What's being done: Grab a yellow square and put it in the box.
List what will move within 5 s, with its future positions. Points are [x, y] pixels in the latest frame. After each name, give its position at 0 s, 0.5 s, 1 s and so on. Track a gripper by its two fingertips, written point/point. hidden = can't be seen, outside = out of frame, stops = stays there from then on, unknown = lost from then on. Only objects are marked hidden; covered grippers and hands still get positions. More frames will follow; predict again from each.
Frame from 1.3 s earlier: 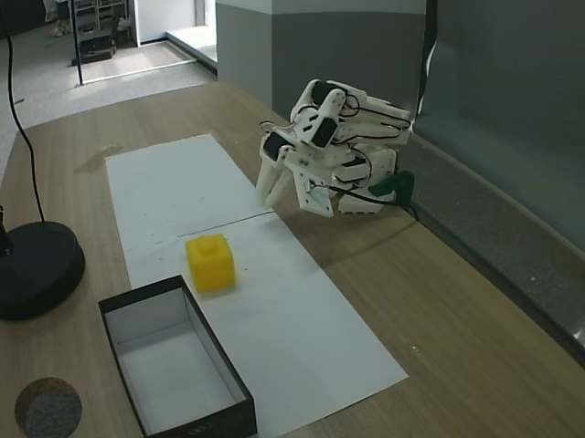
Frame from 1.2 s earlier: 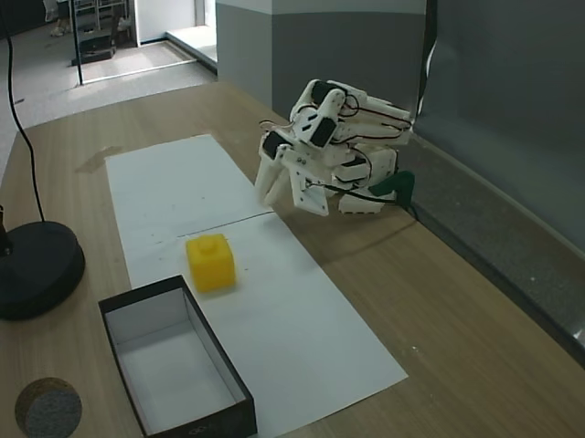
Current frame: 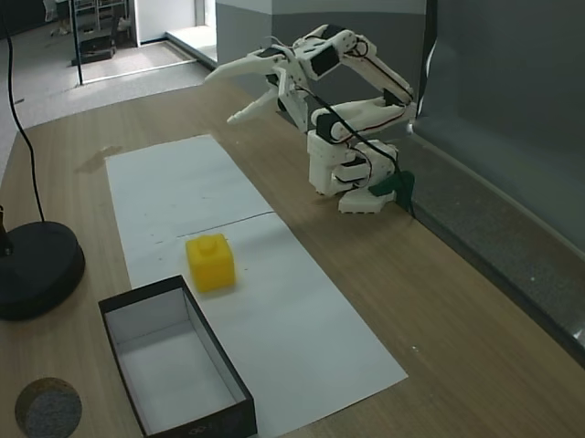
yellow block: [210, 263] [210, 263] [210, 263] [204, 234] [189, 161] [174, 88] [169, 128] [170, 243] [182, 345] [195, 402] [195, 402]
gripper: [225, 122]/[199, 89] [246, 171]/[200, 168] [238, 224]/[195, 242] [232, 243]/[190, 265] [225, 258]/[199, 271] [176, 149]/[145, 141] [185, 176]/[153, 155] [186, 282]/[154, 283] [194, 277]/[153, 279] [223, 36]/[219, 31] [253, 63]/[253, 63]

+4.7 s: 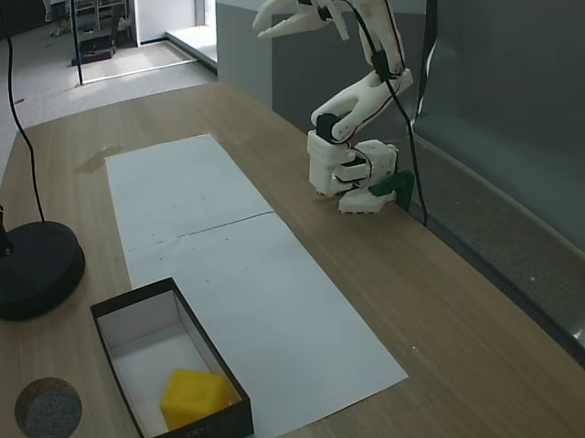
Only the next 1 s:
gripper: [257, 38]/[256, 36] [233, 89]/[233, 89] [235, 180]/[235, 180]

